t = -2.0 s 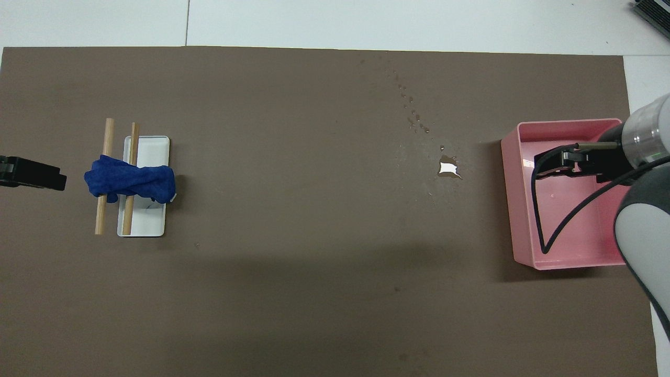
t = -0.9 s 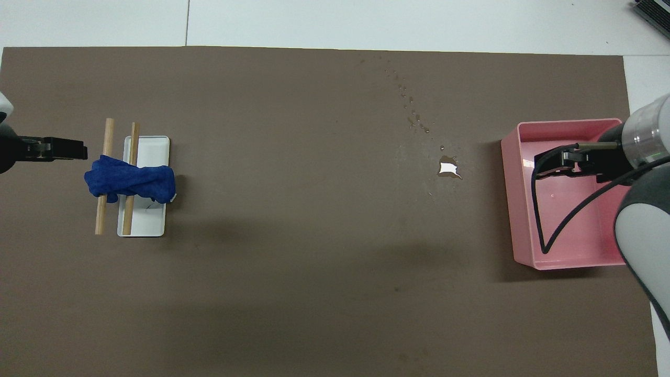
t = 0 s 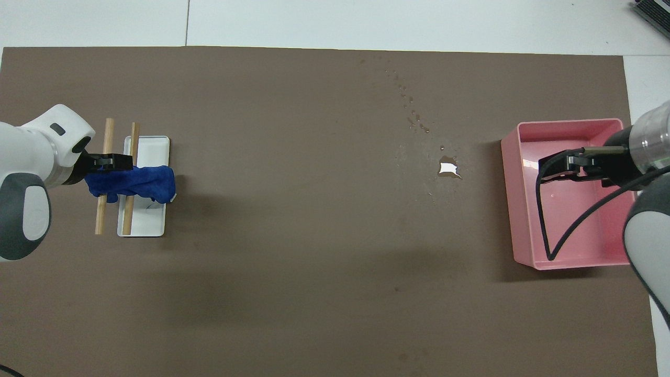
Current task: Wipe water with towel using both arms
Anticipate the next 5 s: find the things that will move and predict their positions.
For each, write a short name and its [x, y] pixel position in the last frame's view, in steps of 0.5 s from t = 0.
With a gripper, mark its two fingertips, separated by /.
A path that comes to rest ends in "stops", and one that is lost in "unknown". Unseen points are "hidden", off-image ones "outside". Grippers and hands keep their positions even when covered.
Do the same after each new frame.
blue towel: [130, 180] [130, 180] [133, 174] [126, 179] [123, 186] [196, 189] [260, 163] [304, 161] [314, 175] [321, 182] [319, 186]
robot's left gripper: [122, 165]/[77, 168] [120, 166]/[85, 169] [99, 165]/[92, 166] [90, 170]/[84, 170] [81, 174]/[76, 177] [160, 173]/[158, 179] [226, 138]/[226, 145] [279, 154]/[279, 161] [300, 176]/[300, 184] [303, 186]/[302, 193] [301, 184]/[301, 191]
robot's right gripper: [602, 180]/[544, 177] [607, 183]/[547, 180] [607, 183]/[547, 180] [607, 183]/[547, 180] [602, 185]/[543, 179] [535, 205]/[487, 173] [401, 209]/[378, 156] [350, 216]/[336, 159] [332, 219]/[321, 163] [334, 208]/[325, 152] [333, 195]/[325, 139]

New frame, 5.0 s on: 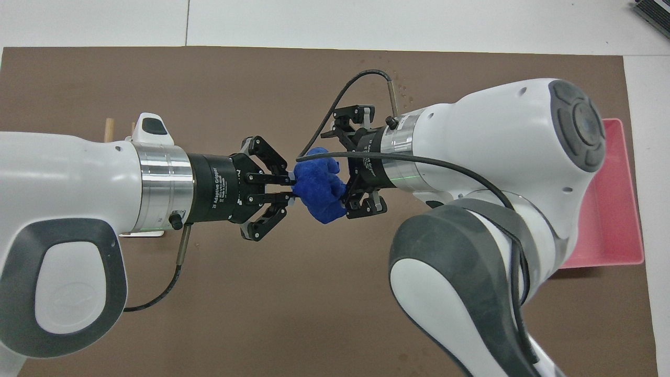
blue towel: [319, 186] [314, 177] [318, 172] [349, 157] [405, 141] [445, 140] [455, 146] [455, 170] [453, 206] [492, 213] [555, 213]
robot's left gripper: [301, 182]/[301, 190] [299, 163]/[300, 171] [304, 167]/[304, 175] [293, 149]/[294, 194] [256, 155]/[221, 193] [149, 162]/[94, 168] [69, 165]/[8, 162] [82, 172]/[22, 162] [88, 173]/[27, 169] stops
robot's right gripper: [333, 196]/[325, 140] [324, 194]/[318, 154] [324, 177]/[322, 164] [345, 164]/[342, 154] [428, 139]/[423, 131] [462, 135]/[456, 131] [461, 145]/[455, 142] [463, 174]/[457, 171] [461, 215]/[454, 212] [493, 214]/[485, 210] [573, 203]/[564, 201]

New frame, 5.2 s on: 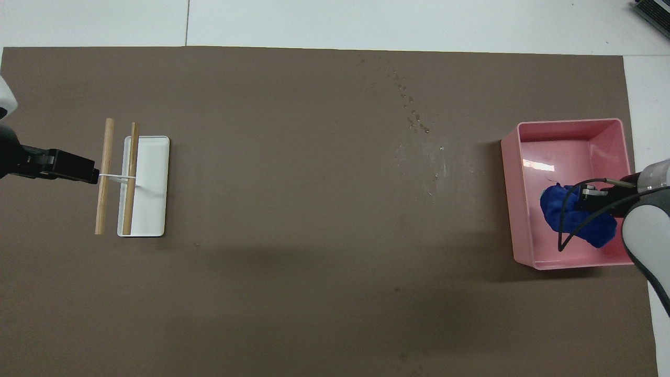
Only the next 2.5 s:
blue towel: [577, 214] [561, 226] [550, 228] stops
robot's right gripper: [585, 211]/[577, 208] [566, 222]/[556, 220] [594, 208]/[556, 200] [646, 173]/[591, 167] [646, 179]/[584, 173] [644, 181]/[582, 175]

